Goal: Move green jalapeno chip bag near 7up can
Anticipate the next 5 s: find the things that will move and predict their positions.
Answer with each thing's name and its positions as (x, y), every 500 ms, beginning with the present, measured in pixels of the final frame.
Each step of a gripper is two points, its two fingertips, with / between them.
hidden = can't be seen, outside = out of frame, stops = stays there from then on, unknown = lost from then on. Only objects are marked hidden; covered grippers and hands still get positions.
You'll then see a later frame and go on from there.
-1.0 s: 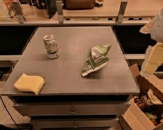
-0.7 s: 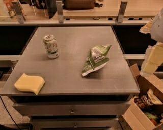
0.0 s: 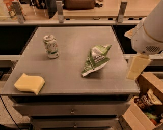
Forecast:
green jalapeno chip bag: (96, 59) (96, 59) (96, 59) (96, 60) (96, 60) (95, 61) (94, 59) (92, 57) (90, 52) (84, 49) (78, 50)
robot gripper with yellow fingers: (130, 78)/(125, 35) (114, 84)/(108, 41) (102, 85)/(97, 45) (96, 83)/(92, 47) (95, 78)/(92, 48) (94, 72)/(92, 52) (93, 67)/(92, 53) (91, 62)/(91, 52) (88, 56)/(87, 47) (83, 53)/(81, 42) (77, 53)/(74, 43)

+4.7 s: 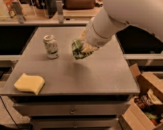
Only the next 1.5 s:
green jalapeno chip bag: (83, 48) (75, 50) (70, 52) (67, 54)
robot gripper with yellow fingers: (82, 52)/(79, 41) (74, 53)/(72, 43) (69, 55)/(67, 45) (66, 56)/(64, 47)

